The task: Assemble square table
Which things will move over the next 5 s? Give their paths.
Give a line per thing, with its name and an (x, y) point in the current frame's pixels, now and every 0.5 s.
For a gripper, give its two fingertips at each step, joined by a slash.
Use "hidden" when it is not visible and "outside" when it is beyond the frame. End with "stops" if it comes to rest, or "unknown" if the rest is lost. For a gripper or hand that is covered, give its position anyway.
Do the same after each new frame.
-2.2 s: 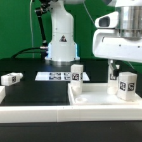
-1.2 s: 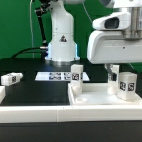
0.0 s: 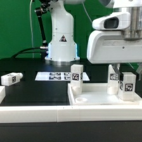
gripper: (123, 80)/(134, 80) (122, 80)/(134, 81) (123, 80)/(133, 82) (123, 80)/(133, 82) (117, 78)/(141, 83) (115, 80)/outside (115, 81)/outside (116, 81)/(141, 80) (121, 81)/(136, 80) (123, 81)/(135, 80) (122, 81)/(134, 82)

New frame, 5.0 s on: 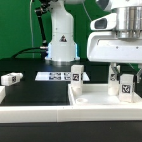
gripper: (122, 81)/(134, 82) (122, 80)/(132, 82) (124, 80)/(130, 82) (119, 80)/(141, 85) (117, 81)/outside (116, 83)/outside (116, 84)/(141, 84) (118, 85)/(136, 83) (121, 84)/(132, 84) (120, 84)/(133, 85) (121, 84)/(131, 86)

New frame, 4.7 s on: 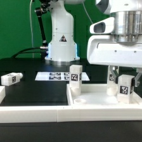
white table leg with tags: (126, 90) (125, 90) (126, 90) (126, 90) (126, 90) (126, 90) (127, 90) (126, 90) (124, 89) (120, 89) (119, 89)
white square tabletop: (103, 97) (103, 97) (103, 97) (103, 97) (103, 97) (103, 97) (103, 97) (103, 96) (101, 96) (98, 95) (97, 96)
gripper: (121, 84)/(133, 85) (122, 83)/(131, 86) (123, 83)/(131, 86) (119, 83)/(141, 87) (117, 83)/outside (116, 84)/outside (116, 85)/(140, 84) (122, 85)/(133, 84) (120, 84)/(132, 85) (113, 84)/(125, 85) (106, 77)/(130, 80)

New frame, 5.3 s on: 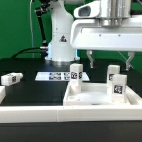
gripper: (95, 66)/(121, 68) (90, 65)/(116, 67) (60, 68)/(84, 70) (47, 68)/(71, 70) (17, 68)/(39, 70) (9, 69)/(29, 71) (11, 69)/(29, 71) (1, 69)/(18, 70) outside/(15, 70) outside/(13, 72) outside/(14, 74)

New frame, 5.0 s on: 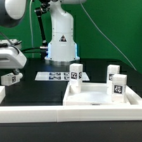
white table leg with tags: (12, 79) (12, 79) (12, 79) (12, 79) (16, 75) (25, 69) (24, 69) (28, 69) (31, 69) (34, 70) (48, 69)
gripper: outside/(14, 74) outside/(15, 78) (1, 80)/(17, 80) (5, 80)/(12, 81) (10, 77)/(18, 77) (19, 71)/(27, 71) (19, 69)/(28, 70) (22, 68)/(31, 68) (26, 66)/(36, 67) (21, 66)/(31, 67) (42, 66)/(53, 67)

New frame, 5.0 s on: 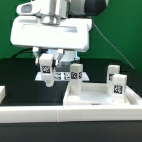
white table leg with tags: (48, 69) (57, 70) (65, 70) (73, 70) (74, 70) (71, 76) (72, 80) (75, 83) (77, 85) (76, 86) (75, 86)
gripper: (42, 66)/(53, 67) (48, 66)/(59, 67) (54, 64)/(66, 66) (67, 64)/(79, 65) (67, 64)/(79, 65) (63, 71)/(75, 72) (66, 74)/(78, 75) (68, 78)/(80, 79) (70, 81)/(82, 83) (71, 82)/(83, 83) (63, 80)/(89, 82)

